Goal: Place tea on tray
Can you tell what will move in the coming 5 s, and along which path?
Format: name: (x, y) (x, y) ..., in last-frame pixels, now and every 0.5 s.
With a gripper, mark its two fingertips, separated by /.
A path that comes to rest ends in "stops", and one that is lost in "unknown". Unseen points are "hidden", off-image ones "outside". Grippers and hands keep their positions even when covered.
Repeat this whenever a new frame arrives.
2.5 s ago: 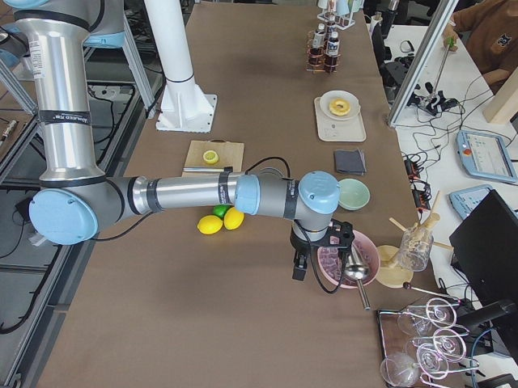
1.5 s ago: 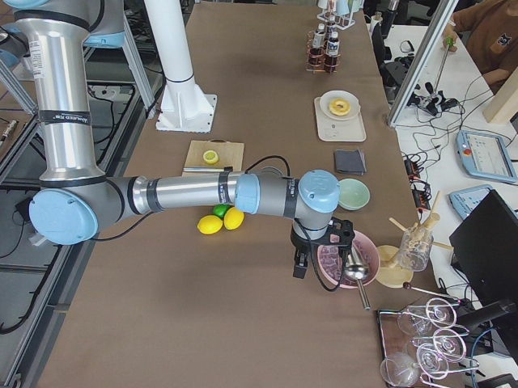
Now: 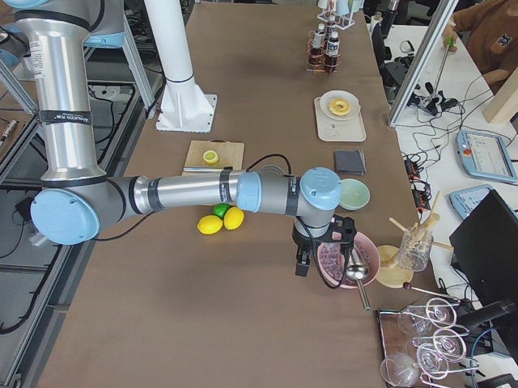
robot's left gripper: outside outside outside outside outside outside (306, 4)/(306, 10) (306, 14)/(305, 22) (311, 21)/(309, 30) (314, 21)/(312, 30) (320, 21)/(318, 30)

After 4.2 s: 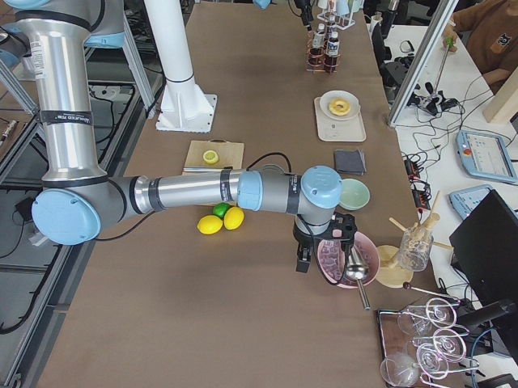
dark tea bottle with white cap: (316, 47) (316, 47) (316, 47) (316, 47) (316, 47) (316, 47) (316, 47) (316, 47) (317, 43) (318, 38) (319, 34)
robot's left gripper: (312, 22)/(310, 31) (317, 21)/(315, 30) (321, 22)/(318, 30) (322, 21)/(320, 28) (323, 22)/(322, 29) (323, 23)/(322, 30) (322, 25)/(320, 32) (321, 26)/(320, 32) (321, 26)/(320, 31) (322, 26)/(321, 29) (324, 14)/(323, 17)

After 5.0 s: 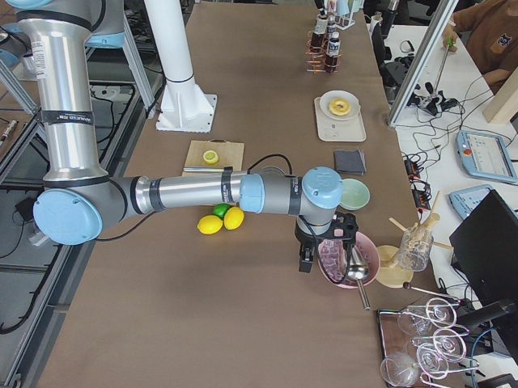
dark tea bottle with white cap: (319, 33) (320, 21) (318, 23) (310, 46) (302, 63) (293, 77) (283, 90) (280, 96) (280, 98) stops
robot's left gripper: (324, 13)/(323, 15) outside outside (314, 24)/(314, 26) (305, 44)/(305, 48) (289, 65)/(289, 69) (282, 73)/(282, 77) (283, 76)/(282, 80) (283, 78)/(283, 82) stops

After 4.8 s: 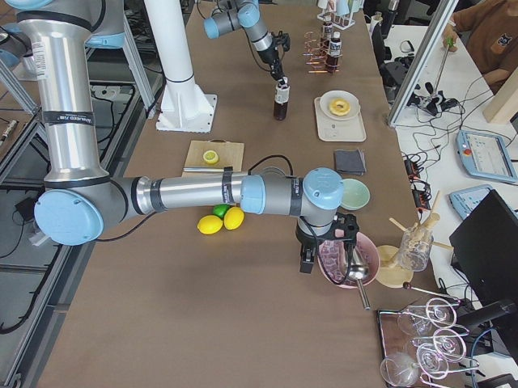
robot's left gripper: (283, 81)/(283, 85) (283, 78)/(282, 87) (286, 70)/(284, 81) (307, 48)/(306, 59) (330, 10)/(329, 22) outside outside outside outside outside outside
robot's right gripper: (307, 238)/(304, 267) (308, 241)/(305, 270) (309, 240)/(307, 269) (313, 231)/(313, 260) (327, 200)/(329, 227) (328, 158)/(332, 181) (311, 114)/(315, 134) (296, 91)/(295, 108) (287, 70)/(285, 86) (285, 64)/(284, 77) (289, 63)/(288, 75)

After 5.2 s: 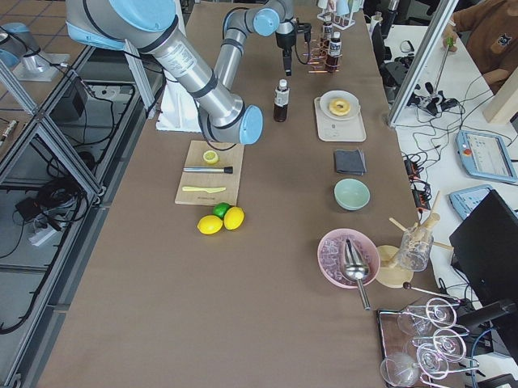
dark tea bottle with white cap: (281, 102) (281, 102) (281, 102) (281, 102) (281, 102) (281, 102) (286, 97) (291, 91) (296, 86) (317, 97) (339, 108)
robot's right gripper: (289, 64)/(289, 76) (290, 67)/(290, 79) (287, 74)/(287, 87) (286, 78)/(286, 90) (286, 81)/(285, 90) (284, 83)/(284, 89) (284, 82)/(283, 88) (286, 78)/(286, 83) (300, 64)/(300, 68) (334, 69)/(334, 73) (357, 84)/(357, 88)

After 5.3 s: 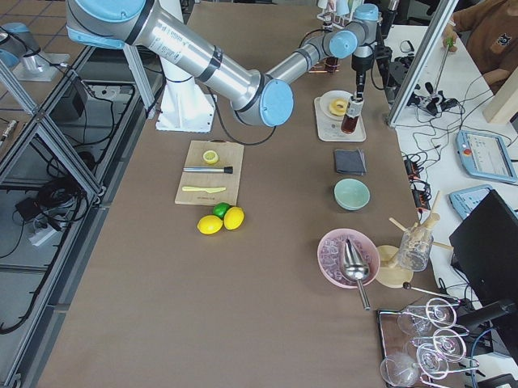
robot's right gripper: (359, 93)/(359, 98) (354, 99)/(354, 104) (351, 97)/(351, 102) (350, 97)/(350, 102) (354, 82)/(354, 96) (350, 73)/(350, 86) (336, 102)/(338, 114) (311, 172)/(315, 189) (286, 231)/(288, 257) (276, 260)/(272, 290) (284, 261)/(280, 292)

